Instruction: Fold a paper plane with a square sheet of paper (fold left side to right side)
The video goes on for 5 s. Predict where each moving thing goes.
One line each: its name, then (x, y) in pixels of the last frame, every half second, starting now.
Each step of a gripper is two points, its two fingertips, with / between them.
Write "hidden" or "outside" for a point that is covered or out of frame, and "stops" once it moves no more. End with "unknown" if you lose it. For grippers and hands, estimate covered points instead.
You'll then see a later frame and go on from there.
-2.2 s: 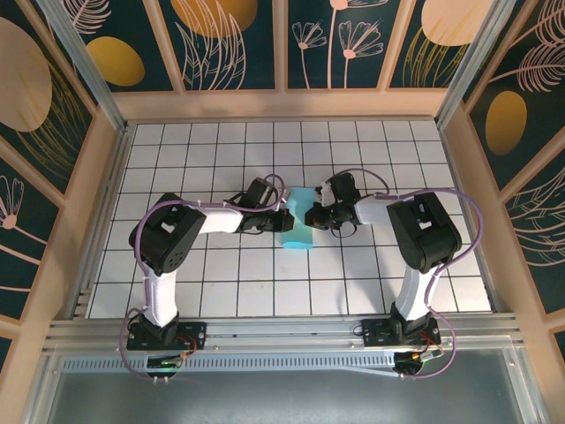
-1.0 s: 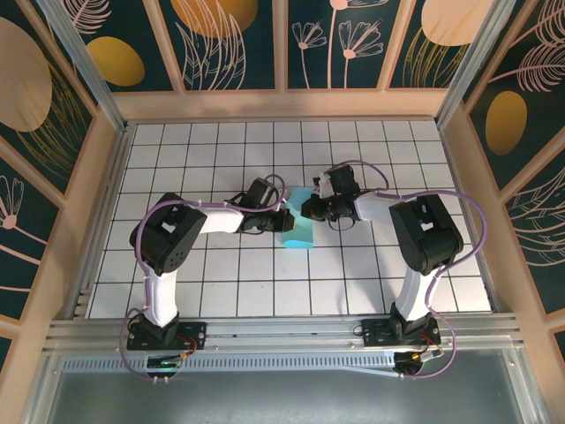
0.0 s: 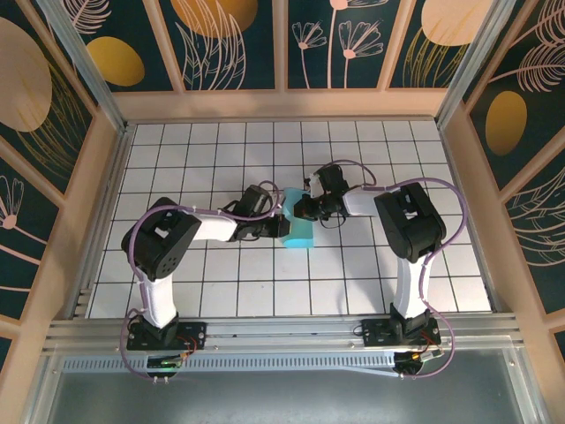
robot's left gripper: (289, 229)/(289, 230) (285, 239)/(286, 239) (283, 246)/(284, 246) (279, 248)/(279, 248) (284, 227)/(284, 227) (292, 232)/(292, 232) (292, 233)/(292, 233) (292, 233)/(292, 233) (292, 233)/(292, 233) (292, 226)/(292, 226) (289, 220)/(289, 220)
robot's right gripper: (295, 215)/(295, 215) (295, 215)/(295, 215) (295, 215)/(295, 215) (295, 215)/(295, 215) (294, 215)/(295, 215) (294, 215)/(294, 215) (296, 210)/(298, 211) (304, 217)/(304, 217) (304, 233)/(304, 233) stops

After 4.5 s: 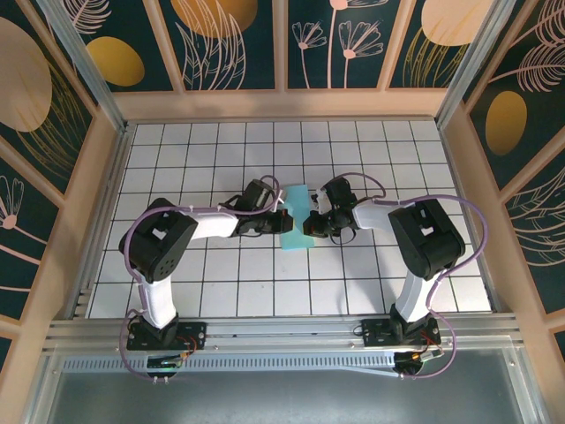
robot's left gripper: (292, 226)/(292, 226) (289, 220)/(289, 220) (287, 220)/(287, 220) (282, 211)/(282, 211) (280, 203)/(280, 203) (270, 199)/(270, 199) (290, 202)/(290, 202) (288, 201)/(288, 201) (285, 200)/(285, 200) (282, 189)/(282, 189) (280, 183)/(280, 183)

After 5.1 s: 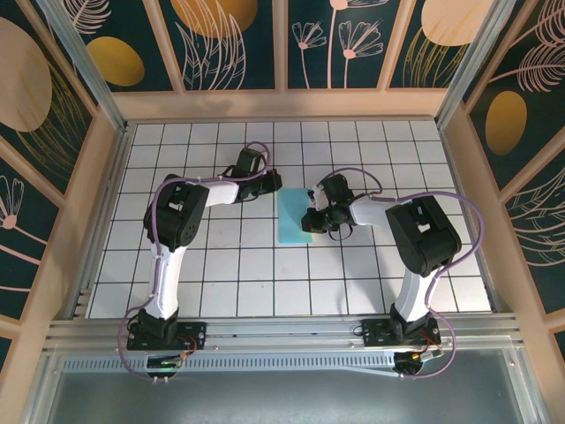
robot's left gripper: (278, 182)/(278, 182) (268, 194)/(268, 194) (283, 214)/(283, 214) (280, 216)/(280, 216) (280, 216)/(280, 216) (283, 212)/(283, 212) (283, 212)/(283, 212) (283, 212)/(283, 212) (283, 212)/(283, 212) (283, 212)/(283, 212) (278, 208)/(283, 208)
robot's right gripper: (304, 229)/(304, 229) (304, 229)/(304, 229) (304, 229)/(304, 229) (305, 227)/(306, 228) (318, 206)/(329, 209) (316, 228)/(325, 232) (311, 231)/(320, 234) (308, 231)/(316, 234) (306, 220)/(313, 224) (308, 207)/(314, 211) (310, 211)/(311, 211)

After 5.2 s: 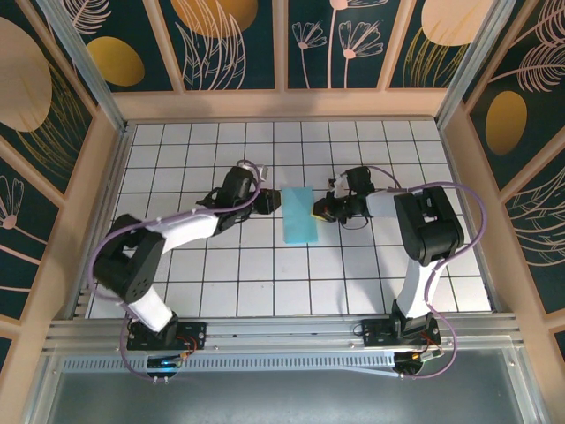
light blue paper: (299, 216) (302, 213) (303, 212) (303, 212) (304, 214) (307, 218) stops
robot's left gripper: (272, 198)/(279, 198) (292, 228)/(306, 237) (305, 226)/(320, 240) (304, 227)/(309, 231) (312, 233)/(312, 233) (311, 224)/(311, 224) (313, 228)/(313, 228) (310, 229)/(310, 229) (303, 231)/(303, 231) (300, 229)/(300, 229) (297, 227)/(297, 227)
robot's right gripper: (311, 214)/(311, 214) (312, 210)/(312, 210) (312, 210)/(312, 210) (312, 210)/(312, 210) (313, 204)/(318, 208) (344, 196)/(345, 196) (320, 235)/(320, 235) stops

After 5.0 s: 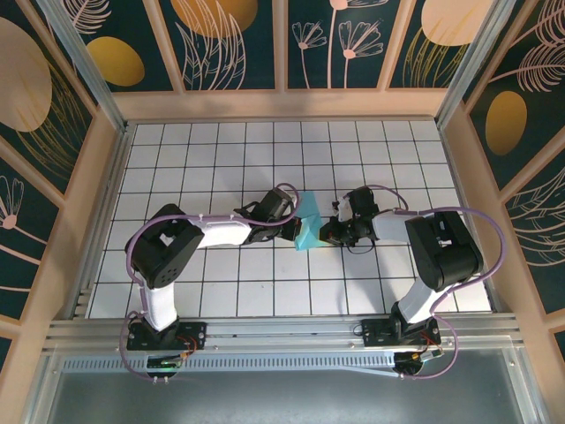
robot's left gripper: (297, 227)/(297, 227) (296, 226)/(296, 226) (296, 225)/(296, 225) (296, 227)/(296, 227) (296, 227)/(296, 227) (296, 227)/(296, 227) (297, 227)/(297, 227) (297, 227)/(297, 227) (289, 216)/(294, 218) (301, 226)/(301, 226) (305, 239)/(305, 239)
robot's right gripper: (319, 239)/(319, 239) (319, 239)/(319, 239) (319, 239)/(319, 239) (318, 239)/(319, 239) (315, 228)/(315, 228) (305, 224)/(305, 224) (306, 227)/(306, 227) stops

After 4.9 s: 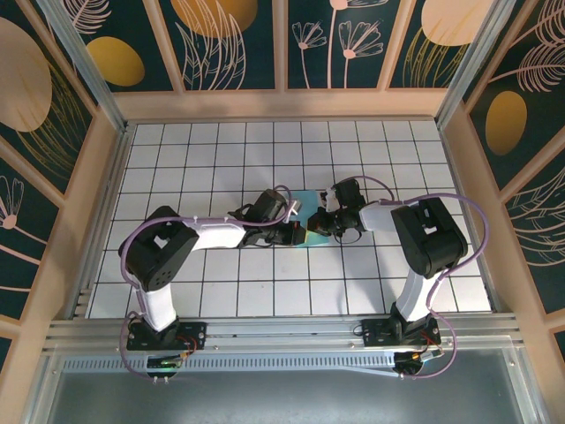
robot's right gripper: (307, 229)/(307, 229) (307, 229)/(307, 229) (307, 229)/(307, 229) (307, 221)/(307, 221) (302, 232)/(302, 232) (303, 231)/(303, 231) (310, 222)/(310, 222) (321, 210)/(321, 210) (311, 221)/(311, 221) stops

